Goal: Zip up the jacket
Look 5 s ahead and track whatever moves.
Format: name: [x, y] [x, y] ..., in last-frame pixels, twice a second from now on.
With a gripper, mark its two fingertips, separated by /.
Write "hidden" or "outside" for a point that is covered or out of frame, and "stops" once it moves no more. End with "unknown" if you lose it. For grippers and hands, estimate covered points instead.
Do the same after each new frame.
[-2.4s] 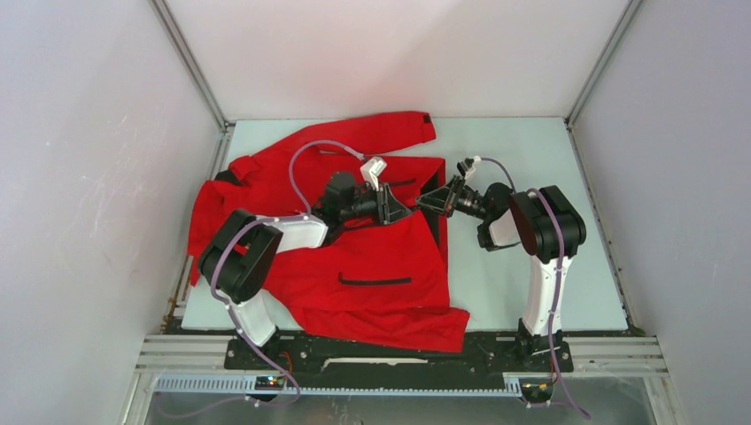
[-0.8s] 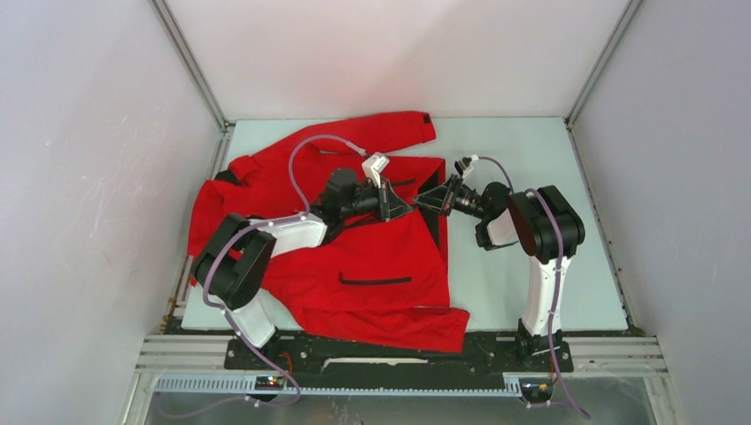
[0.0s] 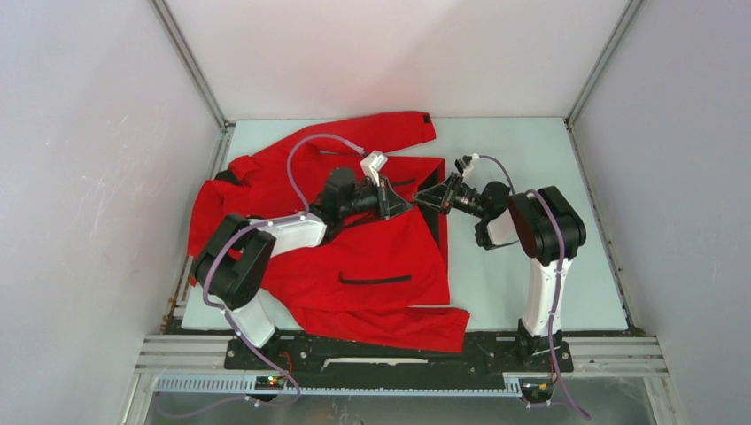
robot's left gripper: [412, 206]/[412, 206] [409, 203]/[412, 205] [407, 204]/[410, 205] [408, 208]/[410, 208] [409, 208]/[409, 208] [410, 208]/[410, 208] [412, 203]/[412, 203] [398, 200]/[403, 202] [390, 190]/[402, 195] [407, 205]/[412, 208] [411, 206]/[411, 206]

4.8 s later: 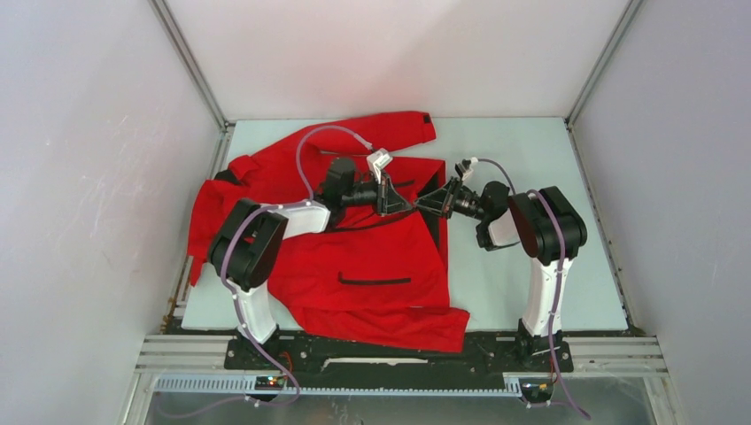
robot's left gripper: [411, 205]/[411, 205] [411, 205]/[411, 205] [413, 202]/[413, 202] [413, 203]/[413, 203] [413, 204]/[413, 204] [413, 204]/[413, 204] [413, 203]/[413, 203] [405, 201]/[409, 203] [397, 180]/[405, 187] [429, 185]/[430, 196] [425, 198]/[424, 208]
robot's right gripper: [413, 202]/[413, 202] [416, 199]/[419, 205] [430, 205]/[438, 207] [425, 216]/[435, 217] [421, 218]/[425, 219] [419, 218]/[422, 219] stops

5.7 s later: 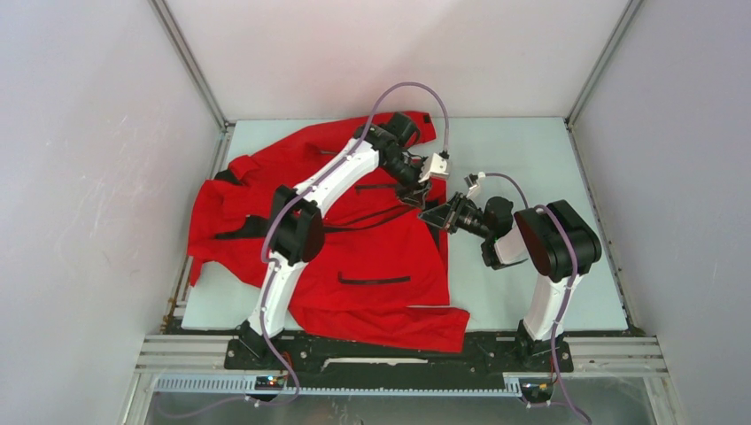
robot's left gripper: [427, 200]/[425, 208] [428, 209]/[426, 216] [430, 209]/[427, 217] [428, 214]/[427, 214] [428, 211]/[428, 211] [425, 209]/[425, 209] [421, 208]/[421, 208] [409, 208]/[409, 213] [399, 193]/[403, 192] [400, 203]/[402, 198] [401, 201]/[403, 197]

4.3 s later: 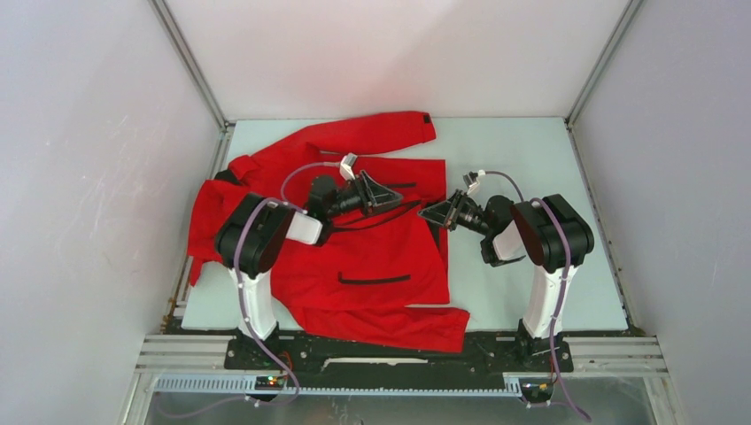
robot's left gripper: [400, 201]/[402, 196] [401, 202]/[402, 197] [404, 200]/[406, 196] [407, 203]/[409, 200] [409, 203]/[410, 202] [411, 200]/[411, 200] [410, 206]/[410, 206] stops
robot's right gripper: [418, 212]/[418, 212] [418, 212]/[418, 212] [418, 212]/[418, 212] [418, 212]/[418, 212] [418, 212]/[418, 212] [418, 212]/[418, 212] [420, 211]/[420, 211] [433, 216]/[433, 216] [429, 215]/[431, 217] [426, 217]/[430, 220] [422, 217]/[426, 219]

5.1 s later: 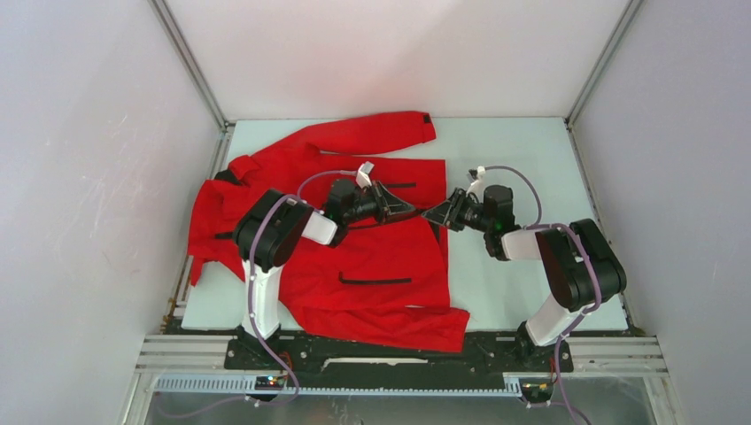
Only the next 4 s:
robot's left gripper: [414, 207]/[414, 207] [414, 207]/[414, 207] [414, 207]/[414, 207] [407, 211]/[407, 211] [348, 214]/[348, 214] [241, 230]/[241, 230] [206, 248]/[206, 248] [198, 229]/[198, 229] [188, 234]/[207, 206]
robot's right gripper: [423, 215]/[425, 216] [420, 214]/[422, 215] [421, 215]/[421, 215] [425, 212]/[425, 212] [440, 210]/[440, 210] [448, 208]/[448, 208] [451, 207]/[451, 207] [450, 203]/[450, 203] [463, 168]/[476, 176]

